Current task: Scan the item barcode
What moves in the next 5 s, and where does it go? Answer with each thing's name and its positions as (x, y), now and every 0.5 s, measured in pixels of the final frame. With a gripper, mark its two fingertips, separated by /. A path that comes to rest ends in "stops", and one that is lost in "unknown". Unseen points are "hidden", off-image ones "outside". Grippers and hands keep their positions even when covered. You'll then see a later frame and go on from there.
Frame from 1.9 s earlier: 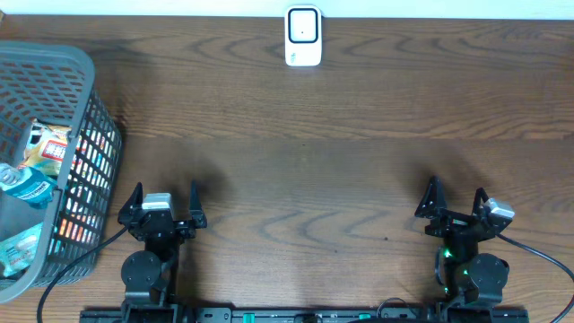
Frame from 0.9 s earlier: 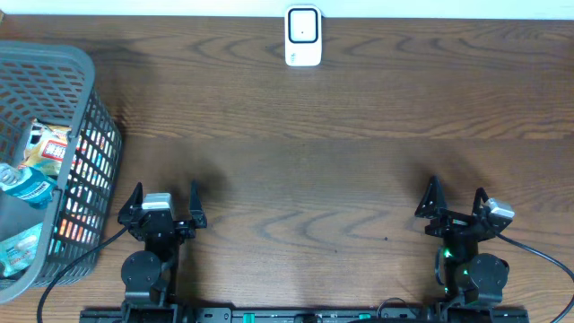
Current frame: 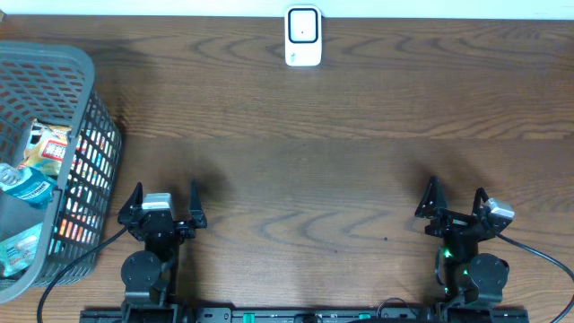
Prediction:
left gripper: (139, 183)/(194, 181) (141, 183)/(195, 181) (145, 182)/(199, 181) (143, 163)/(198, 164) (129, 124)/(190, 128) (100, 80)/(155, 82) outside (4, 161)/(23, 156) (5, 169)/(25, 158) (4, 175)/(22, 159) (8, 183)/(26, 164)

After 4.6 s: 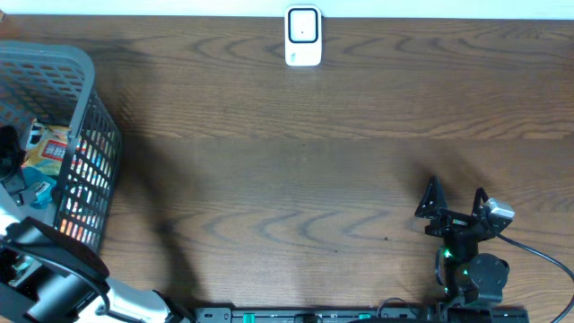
blue mouthwash bottle: (25, 184) (25, 185) (9, 169) (35, 78) (107, 87) (186, 125) (250, 156) stops
left gripper: (4, 176)/(22, 160) (10, 185)/(28, 166) (2, 174)/(13, 157) (9, 84)/(33, 85) (81, 88)/(108, 91) (168, 120)/(193, 118) (222, 139)/(246, 135) (141, 107)/(170, 106) (59, 75)/(95, 76) (28, 100)/(58, 92) (29, 161)/(47, 136)

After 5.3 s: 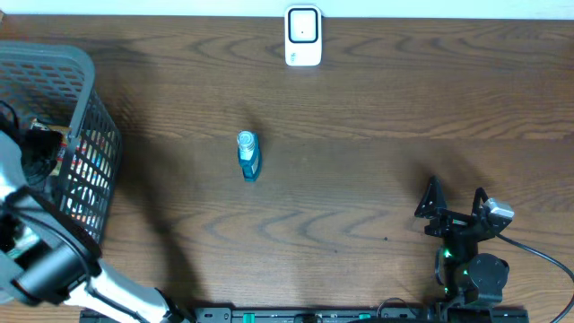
yellow and white snack bag: (57, 152) (57, 152) (50, 144) (37, 131) hidden hidden hidden (59, 159) (59, 161) (42, 91) (248, 49)
left gripper: (45, 165)/(59, 138) (53, 159)/(62, 142) (36, 151)/(44, 141) (8, 143)/(16, 136) (101, 84)/(116, 79) (102, 97)/(118, 86) (72, 131)/(88, 112) (49, 158)/(64, 134) (54, 156)/(63, 142) (30, 109)/(41, 103) (229, 67)/(244, 67)

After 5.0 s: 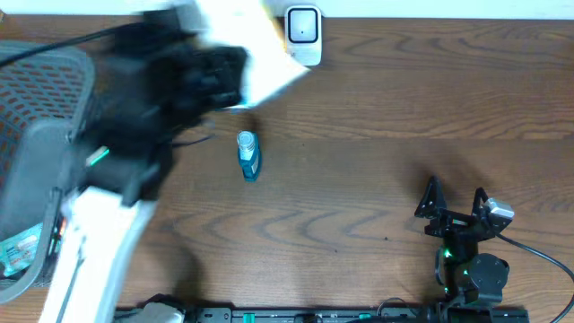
yellow and white snack bag: (248, 49) (312, 120) (334, 164) stops
left gripper: (229, 67)/(244, 67) (301, 132)/(315, 132) (327, 172)/(342, 172) (315, 136)/(341, 140) (109, 92)/(147, 100) (53, 118)/(85, 111) (47, 163)/(68, 136) (51, 185)/(72, 167) (52, 193)/(75, 178) (51, 197)/(75, 182) (50, 201)/(74, 187)

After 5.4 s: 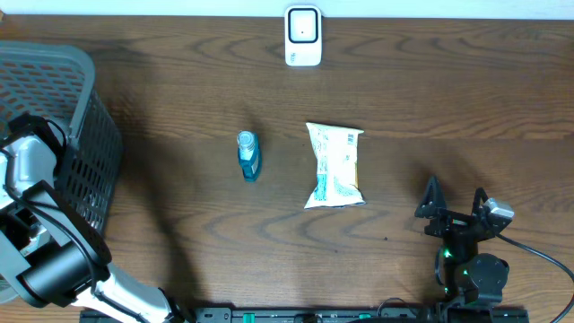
small dark green box with round label: hidden hidden hidden hidden (75, 205) (75, 206) hidden hidden (68, 195) stops
left gripper: (49, 205)/(74, 190) (51, 199)/(74, 186) (52, 198)/(74, 186) (53, 202)/(75, 189) (55, 200)/(77, 187) (51, 206)/(74, 193) (45, 210)/(66, 196) (39, 196)/(59, 184) (28, 168)/(50, 149) (48, 186)/(67, 167) (51, 194)/(67, 178)

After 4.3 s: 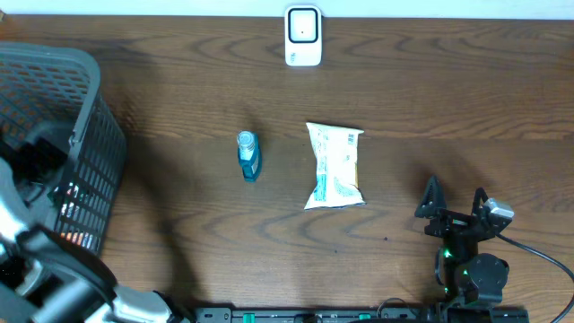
small dark green box with round label: (68, 195) (68, 195) hidden hidden hidden hidden hidden hidden hidden (275, 149) (275, 149)
left gripper: (43, 178)/(65, 156) (56, 199)/(70, 183) (45, 186)/(62, 170) (10, 150)/(29, 134) (42, 114)/(65, 101) (111, 87)/(136, 81) (208, 83)/(234, 82) (275, 110)/(302, 113) (267, 144)/(292, 149) (289, 123)/(327, 130) (162, 95)/(202, 105)

